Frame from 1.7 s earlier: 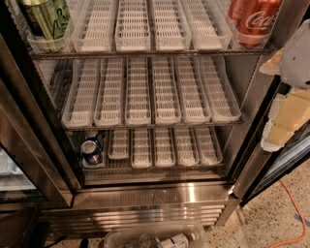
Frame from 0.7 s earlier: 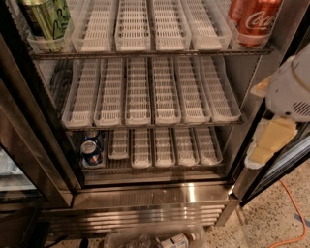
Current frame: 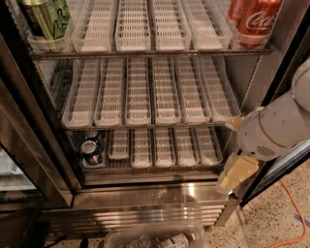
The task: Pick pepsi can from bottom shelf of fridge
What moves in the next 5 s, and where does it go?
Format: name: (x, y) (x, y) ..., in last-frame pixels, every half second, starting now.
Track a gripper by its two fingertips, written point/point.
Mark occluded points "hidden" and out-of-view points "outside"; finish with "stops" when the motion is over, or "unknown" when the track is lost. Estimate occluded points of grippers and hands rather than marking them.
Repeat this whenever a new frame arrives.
robot gripper: (220, 190)/(226, 124) (219, 190)/(226, 125) (200, 204)/(211, 140) (171, 217)/(188, 155) (152, 215)/(173, 154) (142, 214)/(164, 155) (132, 217)/(155, 162) (122, 220)/(147, 168) (117, 219)/(143, 168) (107, 220)/(135, 170) (90, 217)/(120, 168)

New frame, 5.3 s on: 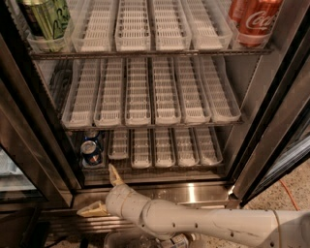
robot gripper: (78, 213)/(110, 165) (73, 207)/(110, 162) (72, 203)/(114, 162) (75, 199)/(118, 160) (76, 193)/(119, 159) (74, 185)/(118, 157) (76, 174)/(115, 153) (77, 170)/(114, 152) (79, 166)/(113, 151) (81, 163)/(111, 150) (81, 161)/(109, 150)

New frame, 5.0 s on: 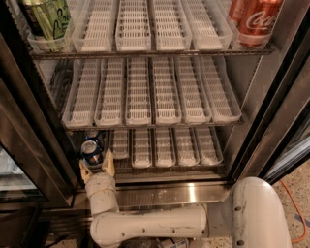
blue pepsi can: (92, 153) (92, 153) (92, 153) (91, 153) (91, 153) (90, 153) (90, 153) (89, 150) (89, 148) (96, 148) (105, 148)
robot gripper: (81, 161)/(109, 150) (79, 158)/(106, 148) (78, 155)/(104, 146) (79, 153)/(103, 145) (79, 153)/(102, 145) (79, 153)/(101, 145) (79, 153)/(100, 145) (77, 150)/(99, 143) (77, 148)/(99, 140) (84, 148)/(108, 140) (93, 150)/(117, 141)

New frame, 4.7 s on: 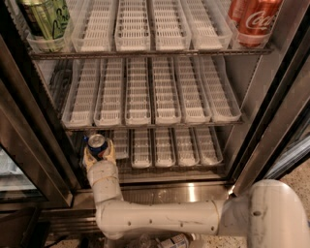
blue pepsi can: (98, 147) (108, 148) (118, 150) (126, 147) (128, 146) (143, 155) (158, 163) (171, 162) (174, 158) (160, 161) (141, 168)
blue pepsi can: (94, 141) (93, 147) (92, 153) stops
robot gripper: (86, 147)/(110, 140) (96, 152)/(120, 141) (105, 156)/(129, 143) (113, 155)/(139, 140) (115, 155)/(140, 139) (129, 163)/(155, 148) (143, 171)/(170, 157) (156, 171)/(182, 155) (160, 170)/(184, 150) (148, 176)/(168, 150) (129, 186)/(148, 154)

